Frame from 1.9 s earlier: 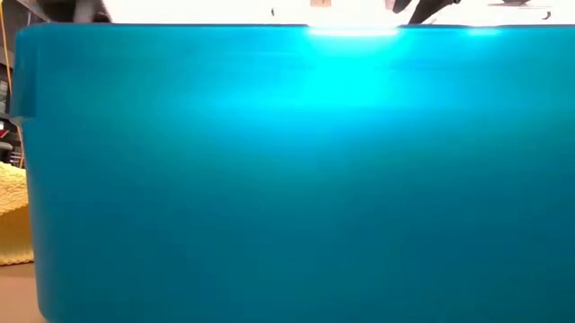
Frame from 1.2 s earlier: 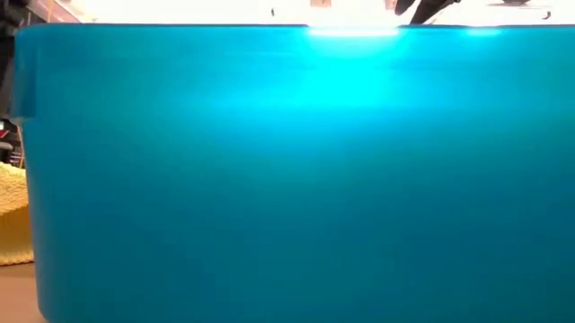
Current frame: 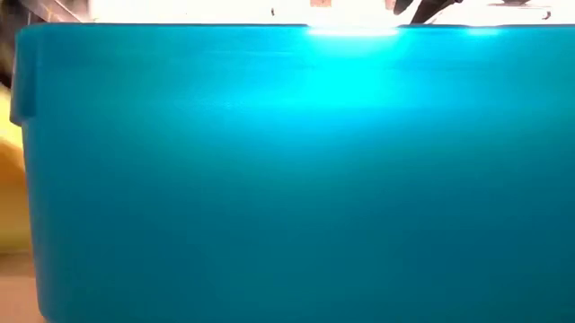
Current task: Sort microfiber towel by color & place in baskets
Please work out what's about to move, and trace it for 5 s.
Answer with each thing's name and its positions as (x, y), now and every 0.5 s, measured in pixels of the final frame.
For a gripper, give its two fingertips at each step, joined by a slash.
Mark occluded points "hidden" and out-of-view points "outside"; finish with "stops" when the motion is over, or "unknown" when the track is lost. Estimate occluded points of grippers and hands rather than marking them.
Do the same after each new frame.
yellow microfiber towel: (13, 175) (167, 117) (320, 59) (371, 57) (358, 99) (356, 150) (377, 211) hidden hidden hidden hidden
left gripper: (13, 112)/(27, 112) outside outside (323, 27)/(337, 27) (314, 37)/(333, 35) (295, 45)/(328, 37) (270, 27)/(328, 4) outside outside outside outside
right gripper: (396, 13)/(408, 30) (403, 17)/(416, 31) (410, 21)/(424, 33) outside outside outside outside outside outside outside outside

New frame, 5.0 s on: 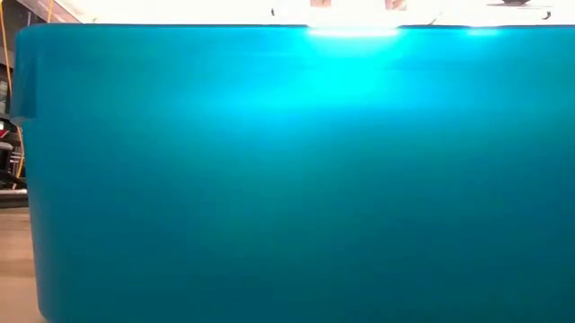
yellow microfiber towel: hidden hidden hidden (444, 23) (402, 27) (384, 28) (326, 35) (330, 47) (308, 74) (247, 163) (234, 184)
right gripper: outside outside outside outside outside outside (346, 4)/(355, 13) (357, 15)/(366, 24) (341, 14)/(354, 27) outside outside

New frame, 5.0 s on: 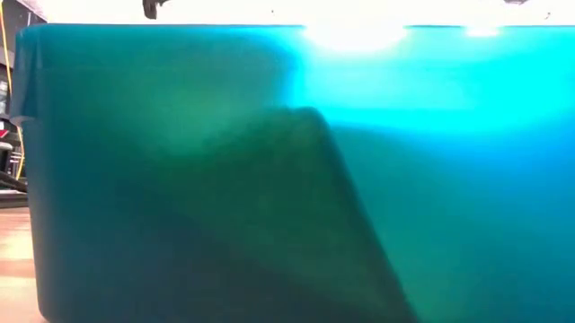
left gripper: (151, 18)/(164, 4) (81, 63)/(121, 58) (63, 81)/(108, 76) stops
right gripper: outside outside outside (467, 34)/(487, 43) (490, 54)/(519, 60) (499, 68)/(530, 73) stops

